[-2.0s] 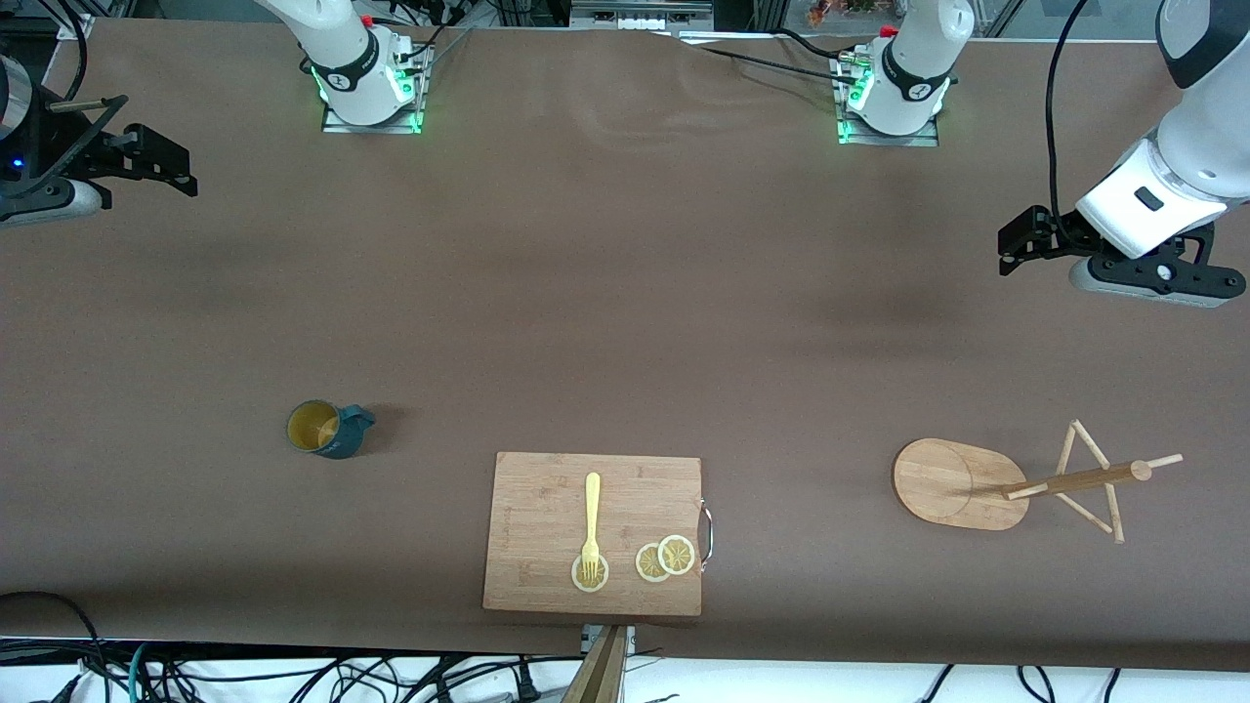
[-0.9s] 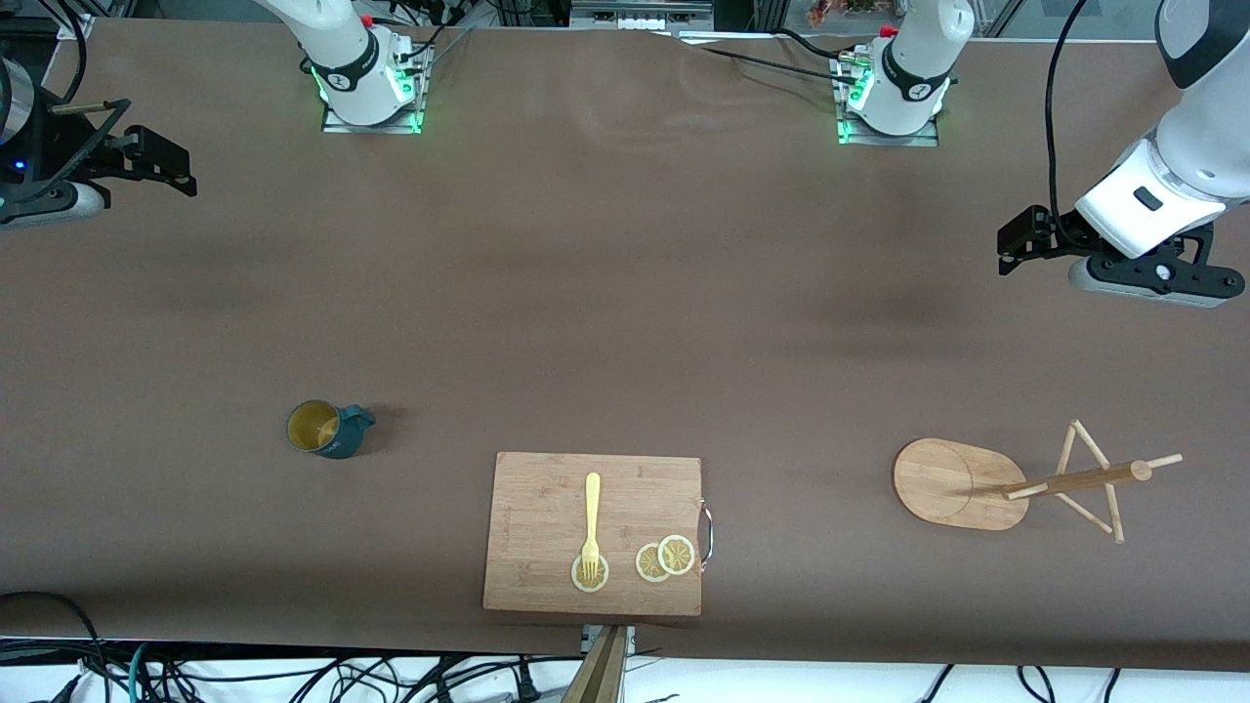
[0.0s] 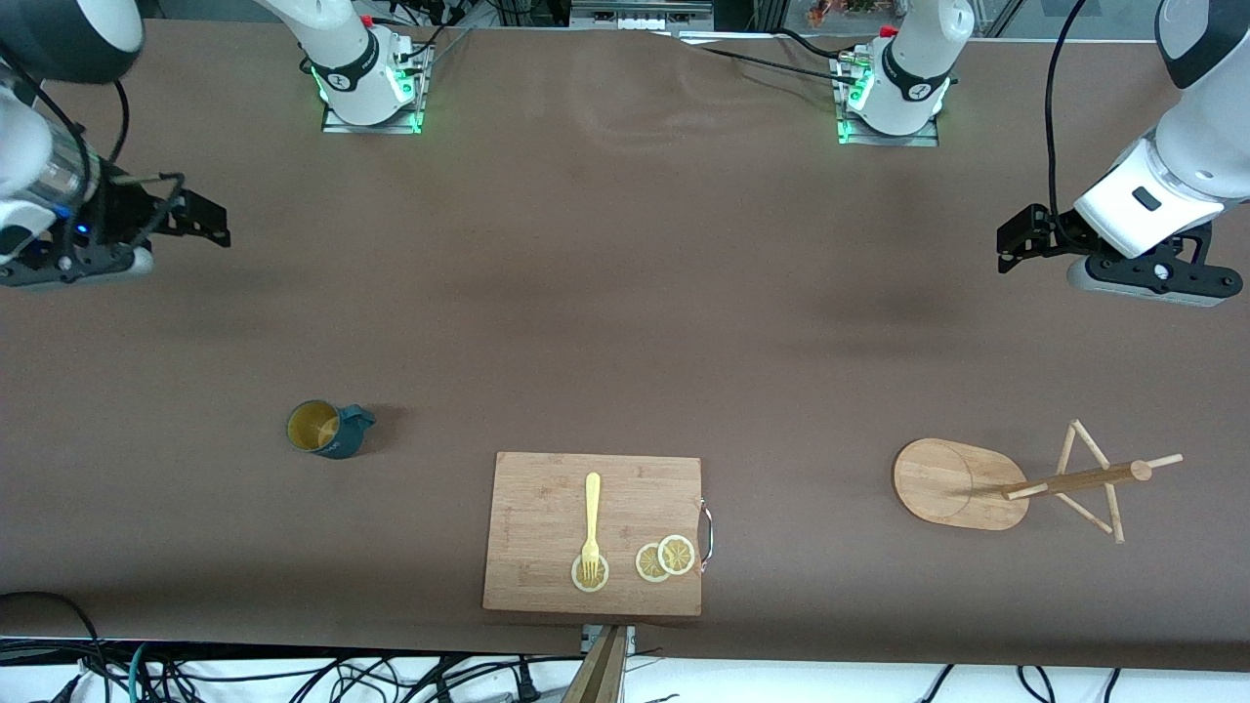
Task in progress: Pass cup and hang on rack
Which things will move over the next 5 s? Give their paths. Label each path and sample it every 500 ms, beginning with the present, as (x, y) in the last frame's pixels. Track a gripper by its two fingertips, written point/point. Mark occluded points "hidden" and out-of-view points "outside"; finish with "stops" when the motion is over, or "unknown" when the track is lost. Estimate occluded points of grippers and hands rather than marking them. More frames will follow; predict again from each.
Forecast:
teal mug with yellow interior: (328, 430) (328, 430) (328, 430) (328, 430) (347, 420) (427, 413) (549, 378) (653, 345) (698, 326) (706, 323) (711, 323)
robot's right gripper: (153, 252)/(225, 243) (214, 358)/(278, 350) (249, 430)/(307, 417) (276, 429)/(314, 421) (313, 423)/(316, 423) (393, 412)/(395, 412) (522, 372)/(524, 373) (627, 332)/(629, 333) (666, 311)/(668, 312) (687, 306)/(689, 307) (684, 302)/(704, 311)

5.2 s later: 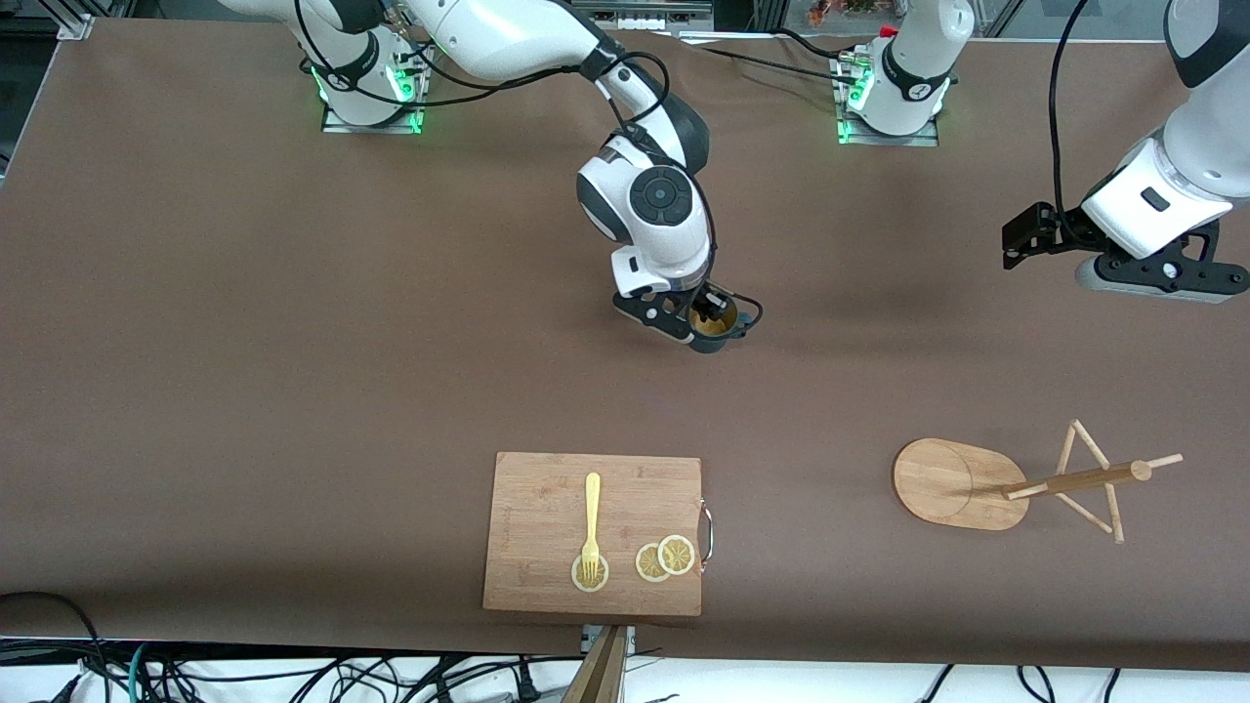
teal mug with yellow interior: (713, 322) (713, 322) (713, 322) (713, 322) (713, 322) (713, 322) (713, 322) (714, 324) (736, 329) (798, 335) (880, 337)
robot's left gripper: (1009, 261)/(1087, 271) (984, 256)/(1057, 269) (936, 242)/(984, 286) (864, 267)/(881, 322) (810, 288)/(816, 343) (769, 293)/(774, 345) (747, 303)/(755, 351) (736, 326)/(738, 342) (750, 340)/(752, 351) (816, 341)/(818, 353) (910, 341)/(909, 353)
robot's right gripper: (678, 304)/(703, 317) (597, 302)/(651, 326) (424, 304)/(488, 329) (237, 265)/(306, 281) (115, 219)/(189, 222) (131, 225)/(205, 226) (119, 221)/(192, 222) (112, 220)/(189, 221) (97, 224)/(176, 226) (110, 224)/(190, 224) (113, 222)/(193, 221)

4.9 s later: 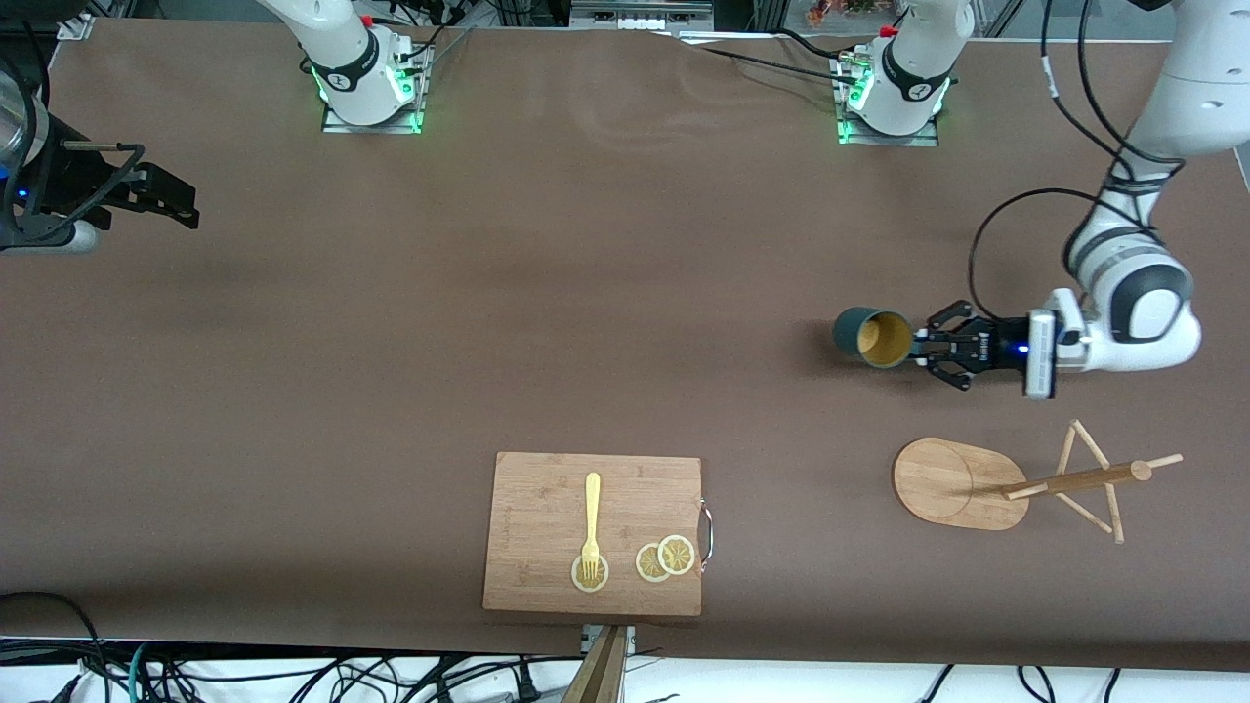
teal mug with yellow interior: (873, 338) (930, 328) (976, 330) (1018, 340) (1051, 374) (1065, 399) (1067, 415) (1069, 428) (1073, 430) (1066, 434) (1063, 437)
robot's left gripper: (896, 342)/(896, 354) (958, 329)/(956, 341) (1006, 327)/(1003, 337) (1041, 332)/(1036, 339) (1068, 359)/(1058, 362) (1090, 384)/(1079, 383) (1084, 400)/(1073, 399) (1087, 410)/(1075, 408) (1100, 412)/(1079, 409) (1117, 382)/(1092, 379) (1125, 363)/(1143, 365)

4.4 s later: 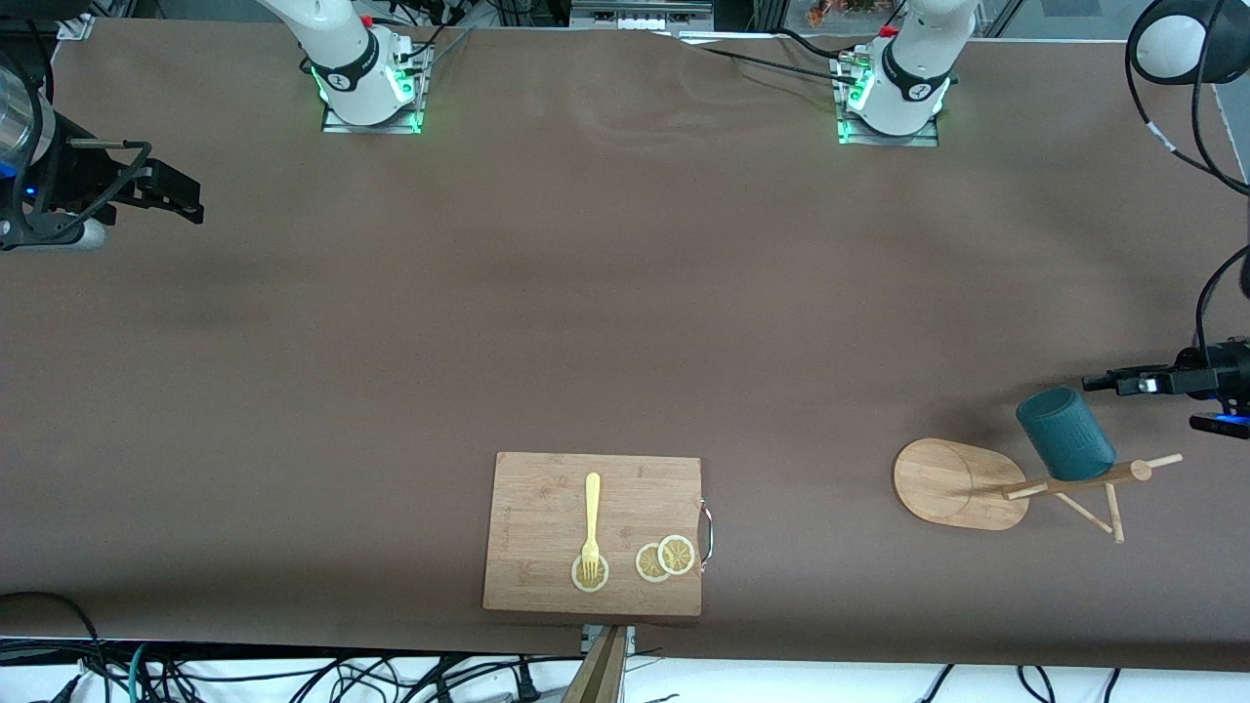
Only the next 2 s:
robot's left gripper: (1116, 389)/(1086, 385) (1119, 365)/(1128, 365) (1141, 354)/(1199, 365) (1031, 335)/(1107, 351) (1007, 320)/(1088, 340)

